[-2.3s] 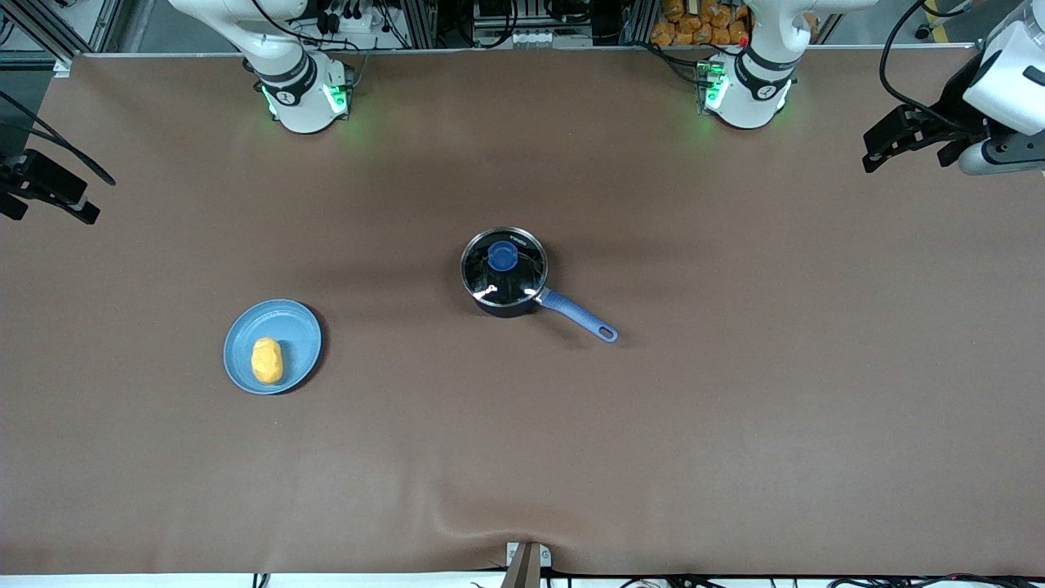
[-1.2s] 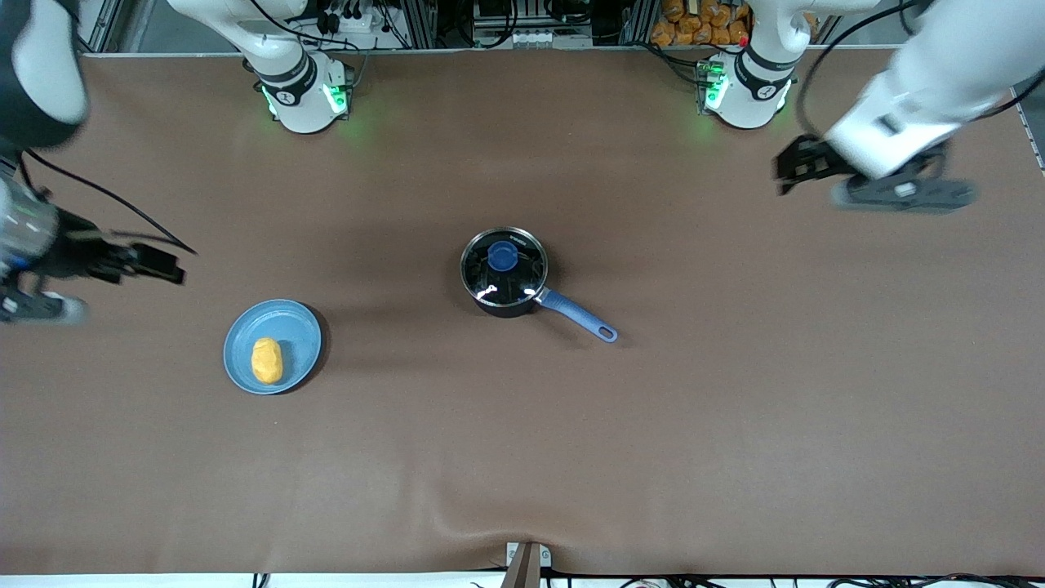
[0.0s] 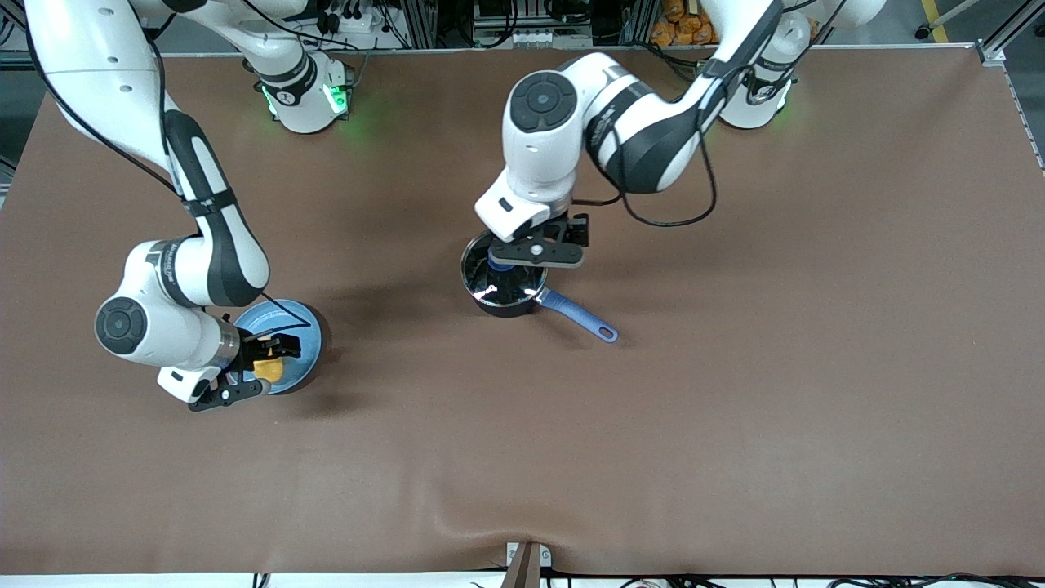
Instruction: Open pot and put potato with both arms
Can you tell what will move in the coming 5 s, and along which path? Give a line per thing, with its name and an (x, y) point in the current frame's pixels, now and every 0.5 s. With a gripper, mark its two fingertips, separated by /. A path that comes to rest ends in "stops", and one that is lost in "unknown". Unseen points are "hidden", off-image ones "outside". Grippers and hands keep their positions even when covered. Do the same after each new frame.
glass lid with blue knob: (505, 266) (505, 266) (505, 266) (505, 266) (505, 266) (517, 270) (558, 281) (606, 293) (711, 310) (781, 329) (810, 342)
yellow potato: (266, 361) (266, 361) (266, 361) (263, 361) (254, 362) (265, 358) (321, 343) (379, 326) (453, 289) (490, 279) (503, 284)
robot's left gripper: (510, 246)/(562, 249) (486, 244)/(536, 249) (482, 250)/(529, 255) (477, 253)/(522, 251) (481, 258)/(524, 253) (488, 262)/(516, 258) (493, 274)/(525, 270) (599, 279)/(636, 276) (711, 307)/(749, 303) (778, 325)/(815, 321) (809, 343)/(842, 342)
robot's right gripper: (251, 366)/(294, 353) (246, 370)/(288, 357) (247, 366)/(288, 355) (254, 366)/(279, 358) (238, 371)/(264, 363) (250, 362)/(278, 358) (287, 356)/(315, 354) (375, 323)/(404, 323) (441, 290)/(470, 288) (482, 273)/(509, 271) (488, 286)/(513, 284)

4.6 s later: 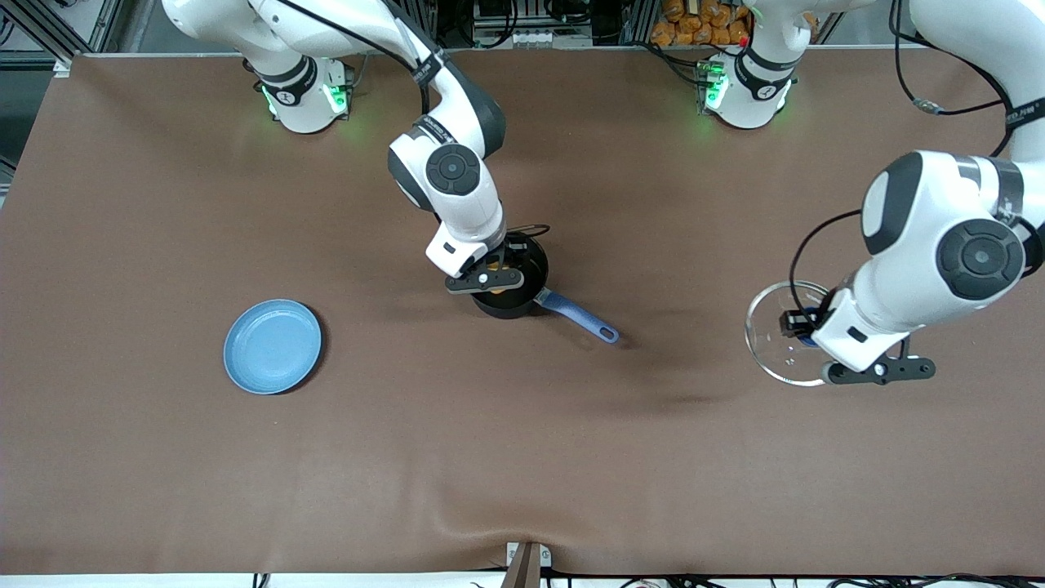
glass lid with blue knob: (797, 333) (812, 345) (795, 345) (780, 340) (773, 336) stops
robot's left gripper: (791, 332)/(827, 330) (808, 344)/(840, 344) (793, 345)/(823, 345) (773, 334)/(802, 335) (765, 334)/(811, 336) (809, 338)/(866, 340) (888, 289)/(962, 286) (893, 254)/(969, 252) (904, 212)/(978, 207) (882, 191)/(954, 187) (893, 172)/(963, 166)
robot's right gripper: (483, 274)/(510, 271) (490, 287)/(515, 285) (495, 287)/(520, 285) (485, 289)/(526, 287) (467, 280)/(512, 280) (365, 297)/(417, 303) (241, 306)/(298, 308) (168, 259)/(227, 260) (133, 230)/(193, 233) (130, 229)/(189, 233) (123, 225)/(182, 229)

